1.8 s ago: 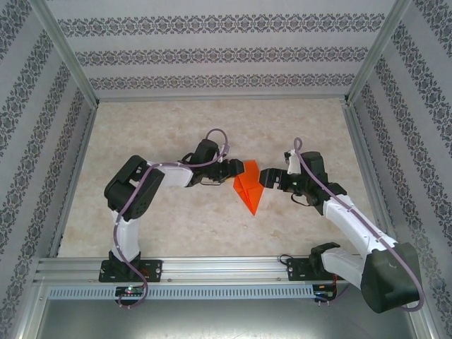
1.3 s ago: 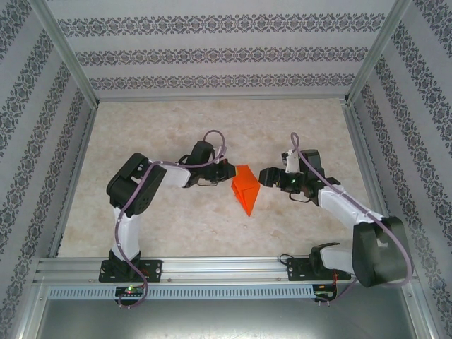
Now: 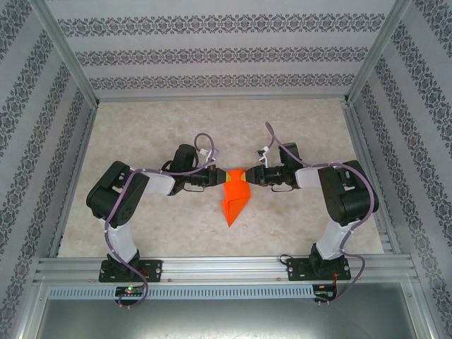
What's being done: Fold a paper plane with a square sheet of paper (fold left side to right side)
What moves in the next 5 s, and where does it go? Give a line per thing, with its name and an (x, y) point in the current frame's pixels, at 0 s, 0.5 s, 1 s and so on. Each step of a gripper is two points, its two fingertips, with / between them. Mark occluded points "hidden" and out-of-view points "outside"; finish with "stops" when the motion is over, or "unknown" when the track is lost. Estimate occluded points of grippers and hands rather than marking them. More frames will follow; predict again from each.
orange folded paper: (235, 195) (236, 196) (235, 195) (234, 195) (234, 194) (234, 193) (235, 192) (235, 190) (235, 187) stops
robot's left gripper: (230, 179)/(230, 179) (227, 180)/(232, 179) (215, 170)/(227, 176) (227, 201)/(241, 212) (229, 202)/(241, 210) (230, 205)/(237, 209) (233, 207)/(234, 207) (237, 200)/(237, 200) (240, 196)/(240, 196) (239, 195)/(240, 195) (234, 194)/(234, 194)
robot's right gripper: (241, 178)/(244, 179) (245, 180)/(245, 180) (248, 181)/(248, 181) (244, 178)/(244, 178) (245, 180)/(245, 180) (244, 180)/(244, 180) (243, 178)/(247, 180) (261, 166)/(271, 171) (252, 179)/(262, 182) (245, 183)/(254, 186) (239, 185)/(248, 188)

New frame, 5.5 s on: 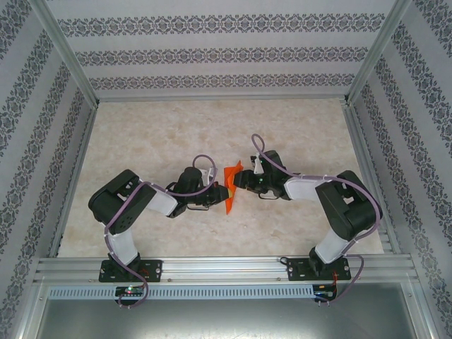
robot's left gripper: (231, 195)/(231, 194) (230, 195)/(232, 194) (228, 188)/(232, 185) (228, 187)/(232, 185) (224, 189)/(229, 186) (230, 185)/(231, 184) stops
robot's right gripper: (234, 181)/(242, 184) (232, 180)/(240, 183) (232, 180)/(240, 183) (232, 180)/(240, 183) (232, 180)/(240, 183) (232, 180)/(240, 183) (234, 164)/(244, 169) (232, 165)/(242, 170) (230, 165)/(241, 170) stops

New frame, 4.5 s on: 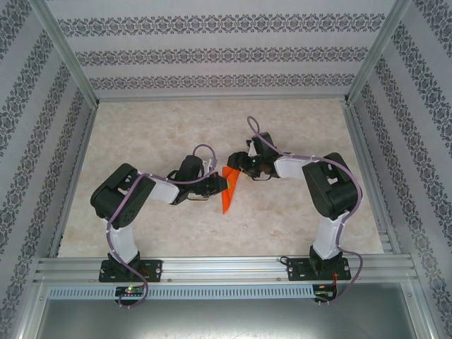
robot's left gripper: (229, 186)/(230, 186) (227, 185)/(228, 185) (225, 184)/(225, 184) (223, 186)/(224, 186) (223, 187)/(224, 187) (223, 187)/(224, 187) (223, 187)/(224, 187) (223, 187)/(224, 187) (223, 187)/(224, 187) (223, 187)/(224, 187) (219, 181)/(222, 180)
robot's right gripper: (229, 164)/(239, 169) (227, 165)/(238, 170) (227, 166)/(238, 170) (226, 166)/(238, 170) (226, 166)/(238, 170) (228, 165)/(240, 169) (229, 167)/(230, 168) (230, 174)/(230, 174) (231, 176)/(231, 176) stops

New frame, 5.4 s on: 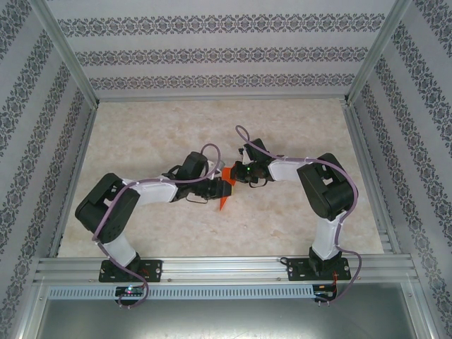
orange folded paper: (227, 184) (227, 184) (227, 185) (227, 185) (227, 184) (227, 184) (228, 184) (229, 183) (233, 179) (237, 172) (236, 172)
robot's left gripper: (231, 194)/(234, 193) (230, 199)/(233, 198) (228, 201)/(231, 201) (227, 203)/(229, 202) (227, 203)/(229, 202) (227, 203)/(229, 202) (227, 203)/(229, 202) (227, 203)/(229, 202) (227, 203)/(229, 202) (227, 203)/(228, 203) (232, 191)/(234, 191)
robot's right gripper: (232, 177)/(232, 177) (232, 177)/(232, 177) (232, 177)/(232, 177) (233, 177)/(233, 177) (236, 175)/(236, 175) (226, 184)/(226, 184) (228, 185)/(228, 185) (231, 183)/(231, 183) (237, 175)/(237, 175) (240, 170)/(240, 170) (238, 171)/(238, 171)

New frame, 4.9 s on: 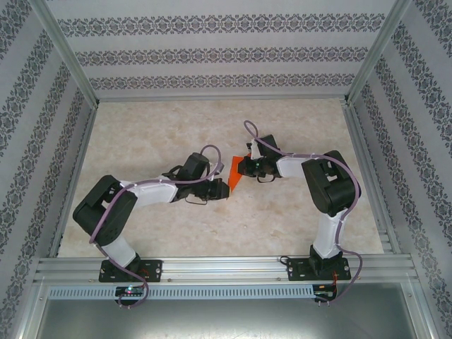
robot's left gripper: (229, 195)/(231, 195) (234, 190)/(235, 190) (232, 188)/(233, 187) stops
robot's right gripper: (238, 171)/(238, 171) (237, 171)/(237, 171) (236, 172)/(236, 172) (236, 172)/(236, 172) (238, 172)/(238, 172) (245, 166)/(245, 166) (248, 162)/(248, 162) (258, 154)/(258, 154) (237, 178)/(237, 178) stops

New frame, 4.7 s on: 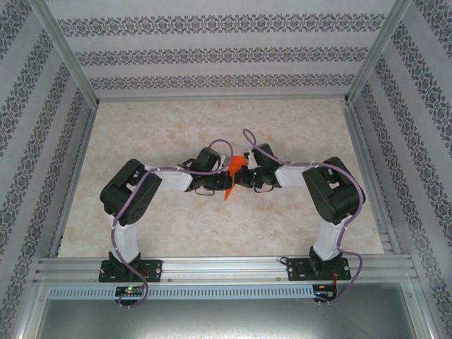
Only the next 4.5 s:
robot's left gripper: (231, 185)/(231, 185) (231, 185)/(231, 185) (231, 185)/(232, 185) (230, 186)/(231, 186) (234, 189)/(234, 189) (230, 193)/(231, 193) (224, 206)/(224, 206) (200, 179)/(208, 179) (191, 180)/(201, 180) (190, 181)/(199, 181)
robot's right gripper: (235, 181)/(235, 181) (241, 174)/(241, 174) (239, 167)/(239, 167) (237, 169)/(237, 169) (237, 169)/(237, 169) (236, 171)/(236, 171) (236, 167)/(237, 167) (232, 153)/(250, 154) (228, 178)/(241, 179) (238, 177)/(238, 177)

